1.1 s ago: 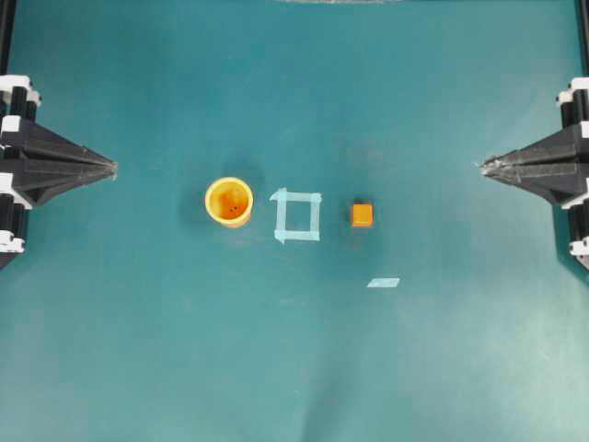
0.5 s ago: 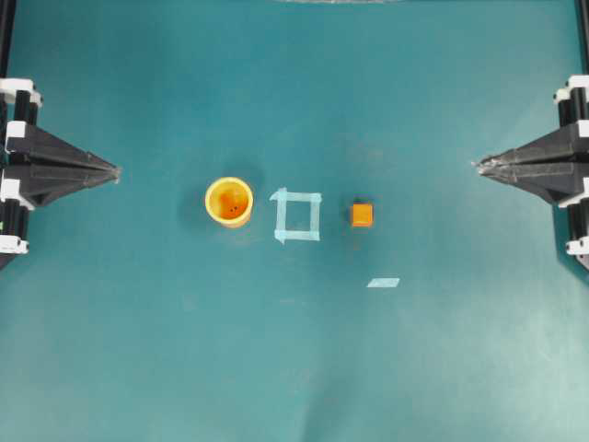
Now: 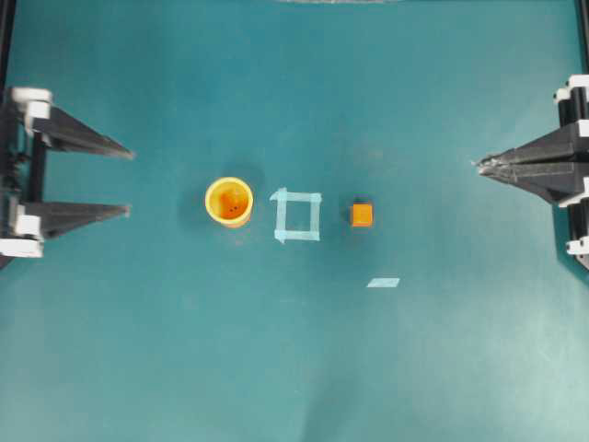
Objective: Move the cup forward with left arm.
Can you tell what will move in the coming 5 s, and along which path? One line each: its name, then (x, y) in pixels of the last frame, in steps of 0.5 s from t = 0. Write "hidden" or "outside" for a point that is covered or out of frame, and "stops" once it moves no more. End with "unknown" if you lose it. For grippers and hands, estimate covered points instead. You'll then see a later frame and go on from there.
orange cup: (229, 202) (229, 202) (229, 202) (230, 202) (232, 202) (234, 202) (231, 222) (217, 274) (202, 330) (192, 376) (181, 422)
robot's left gripper: (111, 177) (181, 204) (184, 187) (200, 201) (224, 204) (231, 204) (226, 217) (214, 270) (194, 328) (181, 385) (172, 428)

